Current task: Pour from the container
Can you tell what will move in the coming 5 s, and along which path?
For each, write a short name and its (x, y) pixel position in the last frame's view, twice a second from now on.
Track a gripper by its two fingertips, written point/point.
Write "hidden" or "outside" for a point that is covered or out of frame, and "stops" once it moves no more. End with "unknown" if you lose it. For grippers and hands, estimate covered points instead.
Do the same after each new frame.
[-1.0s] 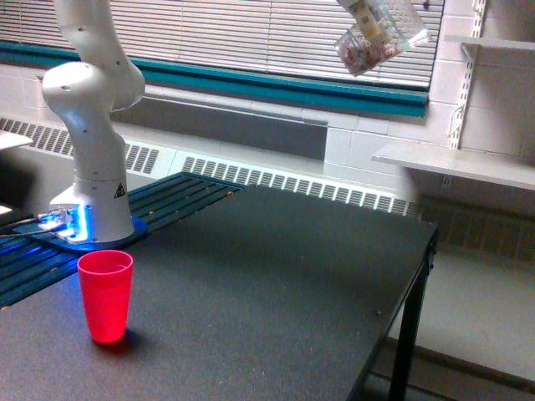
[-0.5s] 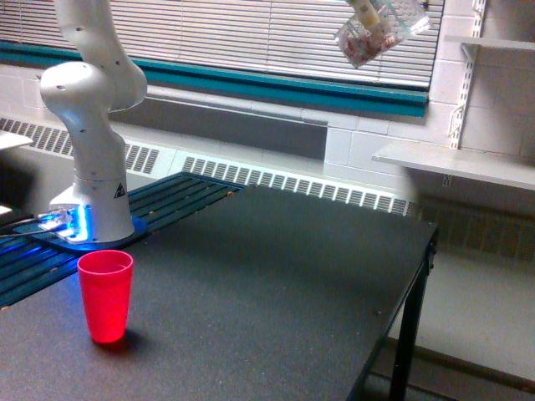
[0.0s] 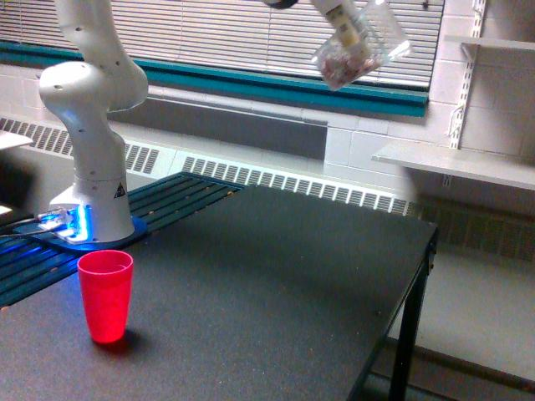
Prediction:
clear plastic container: (361, 44) (294, 97) (223, 144) (161, 176) (103, 201) (71, 216) (63, 221) (55, 223) (49, 224) stops
wrapped candies: (344, 68) (274, 120) (202, 163) (141, 193) (82, 214) (50, 224) (42, 227) (35, 226) (40, 232) (54, 242) (85, 258)
gripper: (356, 57)/(357, 58) (295, 106)/(297, 107) (220, 153)/(222, 154) (160, 186)/(163, 187) (98, 205)/(102, 206) (62, 220)/(66, 221) (61, 223)/(64, 224) (50, 223)/(53, 224) (52, 223)/(55, 224) (50, 226)/(52, 227) (44, 226)/(46, 227)

